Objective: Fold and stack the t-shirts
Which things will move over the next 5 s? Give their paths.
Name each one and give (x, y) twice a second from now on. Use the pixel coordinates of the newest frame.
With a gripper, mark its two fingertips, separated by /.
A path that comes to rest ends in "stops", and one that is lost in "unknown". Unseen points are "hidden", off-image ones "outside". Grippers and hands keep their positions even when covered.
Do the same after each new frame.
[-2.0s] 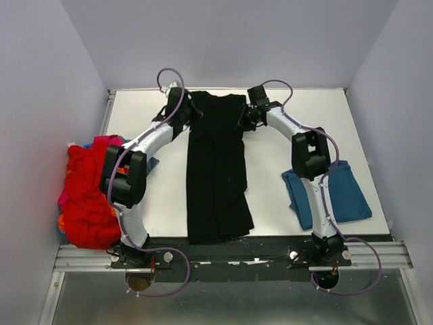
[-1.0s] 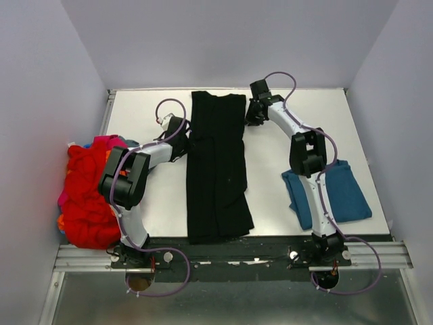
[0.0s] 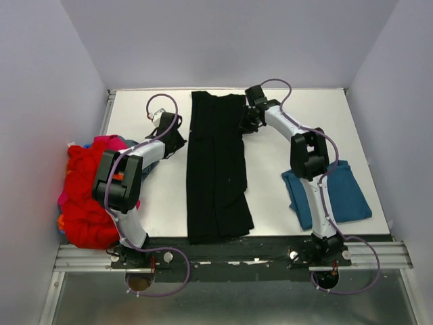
black floral t-shirt: (217, 167) (219, 167) (227, 161) (229, 160) (229, 160) (229, 160) (229, 160) (229, 160) (230, 150) (231, 138) (231, 132)
robot's left gripper: (181, 143)/(181, 143) (186, 143)/(186, 143) (193, 137)/(194, 137) (202, 171)/(206, 169) (194, 205)/(197, 204) (192, 218)/(196, 216) (193, 220)/(200, 217) (200, 220)/(200, 220) (207, 197)/(207, 197) (208, 154)/(208, 154) (204, 139)/(204, 139)
robot's right gripper: (239, 133)/(240, 133) (246, 127)/(246, 127) (250, 122)/(258, 126) (255, 163)/(265, 166) (251, 214)/(257, 215) (257, 223)/(263, 224) (258, 223)/(265, 224) (259, 224)/(259, 224) (262, 193)/(262, 193) (260, 150)/(260, 150) (259, 135)/(259, 135)

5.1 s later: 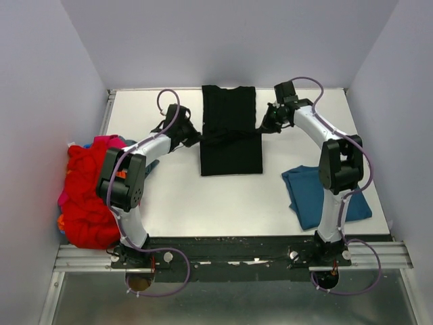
black floral t-shirt: (231, 131) (230, 131) (230, 131) (230, 131) (230, 132) (231, 134) (233, 144) (236, 155) (239, 166) stops
robot's left gripper: (203, 138)/(203, 138) (195, 139)/(206, 130) (196, 167)/(204, 161) (198, 170)/(205, 165) (198, 174)/(203, 171) (201, 173)/(201, 173) (201, 184)/(201, 184) (203, 194)/(203, 194) (200, 221)/(210, 216) (210, 219)/(214, 217) (213, 210)/(213, 210)
robot's right gripper: (259, 132)/(259, 132) (254, 133)/(267, 140) (258, 163)/(265, 166) (256, 169)/(257, 169) (258, 173)/(258, 173) (260, 171)/(260, 171) (265, 187)/(265, 187) (269, 196)/(269, 196) (271, 216)/(271, 216) (271, 216)/(271, 216) (272, 205)/(272, 205)

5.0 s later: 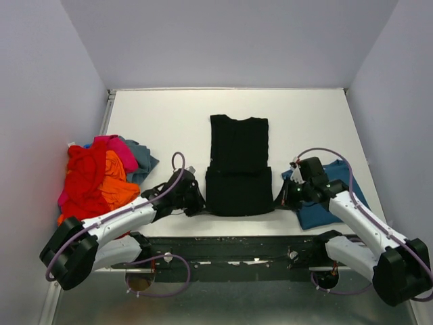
black floral t-shirt: (239, 168) (239, 148) (241, 141) (239, 135) (239, 135) (239, 135) (239, 135) (238, 134) (239, 138) (259, 141) (303, 170)
robot's left gripper: (212, 211)/(212, 211) (213, 156)/(213, 156) (214, 120)/(214, 120) (206, 115)/(217, 105) (206, 122)/(216, 115) (206, 122)/(214, 116) (208, 119)/(214, 114) (214, 114)/(214, 114) (209, 120)/(209, 120) (228, 126)/(228, 126) (271, 169)/(271, 169)
robot's right gripper: (272, 206)/(272, 206) (272, 155)/(272, 155) (269, 117)/(269, 117) (260, 106)/(272, 117) (261, 111)/(271, 119) (259, 115)/(266, 120) (261, 118)/(261, 118) (260, 117)/(260, 117) (264, 115)/(264, 115) (289, 122)/(289, 122) (345, 147)/(345, 147)

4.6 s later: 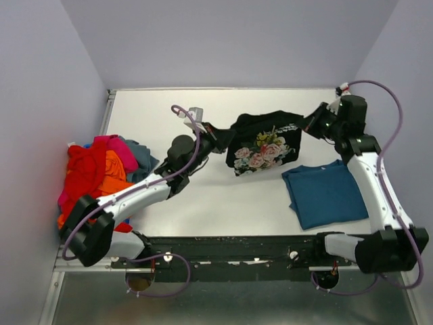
black floral t-shirt: (265, 142) (313, 178) (342, 195) (365, 205) (361, 208) (358, 201) (357, 197) (355, 195) (347, 191) (304, 172) (280, 164)
folded blue t-shirt: (327, 194) (327, 194) (327, 194) (327, 194) (327, 194) (327, 194) (327, 194) (327, 194) (320, 192) (277, 178) (249, 167)
robot's left gripper: (233, 130)/(233, 130) (278, 177)/(278, 177) (304, 193)/(304, 193) (314, 200)/(314, 200) (305, 179)/(306, 179) (320, 166)/(327, 168) (288, 168)/(297, 168) (283, 173)/(293, 174) (283, 174)/(283, 174) (247, 167)/(247, 167) (215, 157)/(215, 157)
robot's right gripper: (299, 123)/(299, 123) (351, 152)/(351, 152) (381, 176)/(381, 176) (404, 186)/(404, 186) (391, 177)/(391, 177) (385, 170)/(385, 170) (373, 162)/(373, 162) (370, 159)/(370, 159) (354, 156)/(354, 156) (291, 144)/(291, 144) (263, 131)/(263, 131)

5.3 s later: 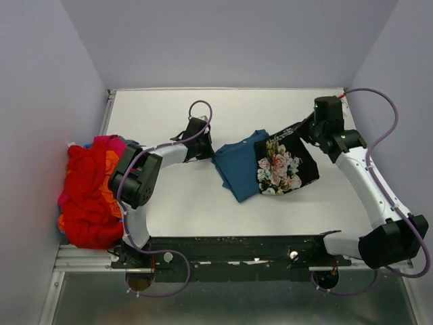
black floral t-shirt: (285, 162) (292, 171) (302, 177) (306, 177) (306, 177) (306, 177) (306, 177) (306, 177) (306, 177) (306, 176) (306, 164)
folded blue t-shirt: (248, 165) (254, 160) (252, 153) (245, 148) stops
robot's left gripper: (215, 155)/(215, 155) (228, 146)/(228, 146) (220, 132)/(220, 132) (202, 131)/(216, 130) (240, 112)/(256, 112) (268, 141)/(282, 141) (275, 144)/(289, 145) (283, 151)/(296, 152) (288, 154)/(295, 154) (293, 157)/(293, 157) (296, 144)/(296, 144)
robot's right gripper: (295, 129)/(295, 129) (327, 155)/(327, 155) (344, 177)/(344, 177) (349, 179)/(349, 179) (347, 173)/(347, 173) (346, 172)/(346, 172) (346, 172)/(346, 172) (345, 171)/(345, 171) (345, 171)/(345, 171) (345, 169)/(345, 169) (347, 158)/(347, 158)

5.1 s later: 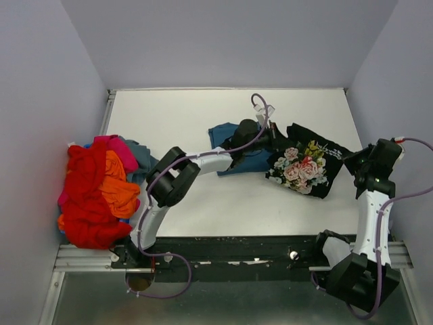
black floral t-shirt: (306, 160) (284, 153) (262, 143) (253, 140) (245, 141) stops
robot's left gripper: (293, 143)/(293, 143) (264, 138)/(264, 138) (236, 130)/(236, 130) (227, 128)/(227, 128) (221, 130)/(221, 130) (207, 124)/(219, 119) (236, 150)/(236, 150) (234, 137)/(234, 137) (226, 125)/(226, 125) (219, 119)/(219, 119) (214, 113)/(214, 113)
robot's right gripper: (346, 157)/(346, 157) (322, 136)/(322, 136) (299, 122)/(299, 122) (286, 114)/(286, 114) (272, 110)/(276, 114) (274, 120)/(276, 122) (260, 142)/(260, 142) (261, 127)/(261, 127) (259, 125)/(259, 125) (263, 116)/(264, 116) (235, 130)/(235, 130)

